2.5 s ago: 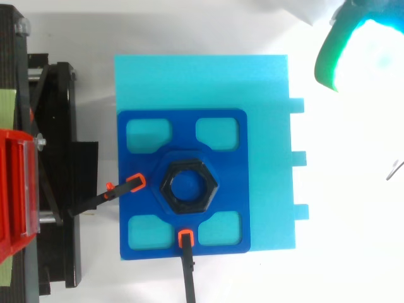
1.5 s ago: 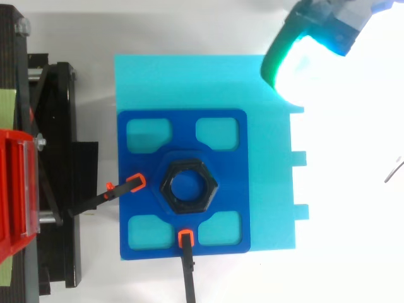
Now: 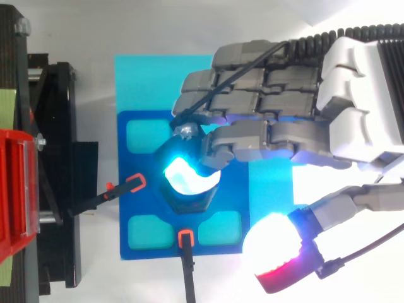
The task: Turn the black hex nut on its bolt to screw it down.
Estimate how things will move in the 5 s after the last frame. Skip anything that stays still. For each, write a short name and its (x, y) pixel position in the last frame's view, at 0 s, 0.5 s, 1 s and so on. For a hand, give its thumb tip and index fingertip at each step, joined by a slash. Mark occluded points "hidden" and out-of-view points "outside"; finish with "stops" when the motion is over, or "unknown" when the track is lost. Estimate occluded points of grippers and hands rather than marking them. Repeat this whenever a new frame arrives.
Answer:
five-fingered robot hand: (260, 252)/(192, 182) (205, 261)/(141, 193) (189, 265)/(134, 201) (172, 265)/(125, 207) (175, 258)/(135, 203) (179, 259)/(138, 206) (173, 268)/(132, 217) (169, 274)/(127, 223) (174, 279)/(131, 229) (182, 283)/(136, 235) (184, 263)/(139, 215)

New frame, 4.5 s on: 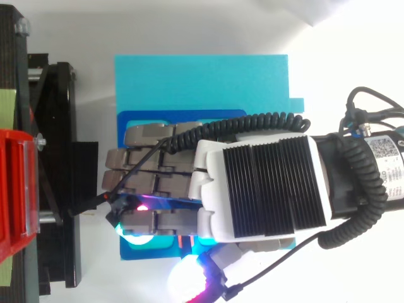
five-fingered robot hand: (182, 283)/(136, 235) (184, 263)/(139, 215) (187, 248)/(142, 201) (193, 235)/(149, 181) (195, 231)/(149, 167) (189, 239)/(139, 172) (182, 263)/(131, 195) (179, 282)/(130, 216) (182, 279)/(137, 213) (185, 272)/(142, 206) (191, 252)/(148, 189)

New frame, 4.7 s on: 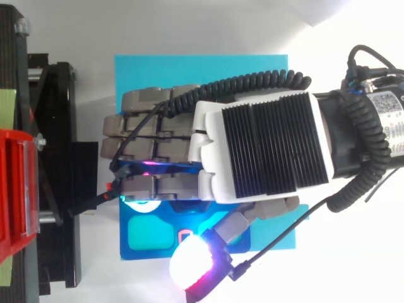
five-fingered robot hand: (186, 268)/(143, 203) (195, 241)/(150, 180) (205, 214)/(157, 156) (208, 200)/(157, 143) (184, 251)/(128, 183) (183, 263)/(133, 197) (188, 269)/(141, 205) (189, 274)/(145, 210) (191, 263)/(146, 201) (198, 239)/(152, 180) (205, 213)/(159, 156)

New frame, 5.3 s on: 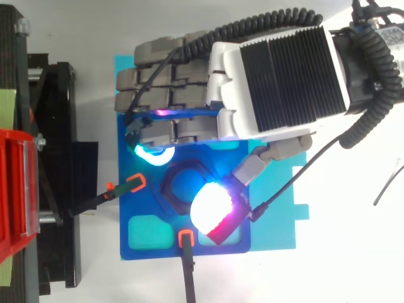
five-fingered robot hand: (206, 213)/(157, 155) (191, 251)/(133, 186) (182, 284)/(128, 220) (186, 282)/(139, 220) (186, 279)/(141, 217) (186, 275)/(144, 213) (191, 260)/(148, 199) (198, 237)/(153, 178) (205, 213)/(159, 157) (203, 217)/(154, 158) (184, 265)/(133, 199)

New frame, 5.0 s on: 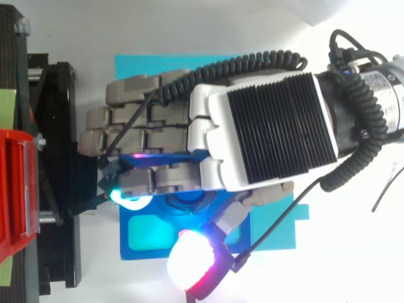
five-fingered robot hand: (184, 265)/(133, 199) (183, 282)/(136, 217) (182, 278)/(139, 215) (184, 269)/(143, 208) (190, 252)/(147, 193) (196, 235)/(151, 178) (202, 219)/(155, 163) (195, 240)/(149, 182) (185, 271)/(140, 209) (184, 279)/(143, 217) (188, 261)/(147, 201)

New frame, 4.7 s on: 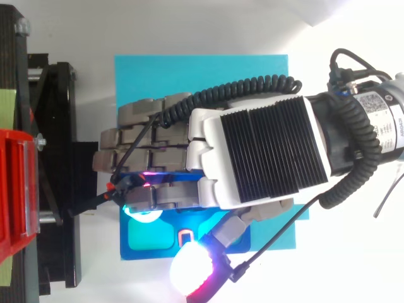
five-fingered robot hand: (186, 274)/(145, 213) (190, 252)/(149, 193) (194, 229)/(153, 173) (193, 222)/(150, 165) (191, 220)/(145, 159) (181, 251)/(138, 187) (177, 274)/(138, 210) (178, 281)/(140, 217) (180, 274)/(143, 211) (179, 278)/(143, 215) (178, 290)/(141, 228)

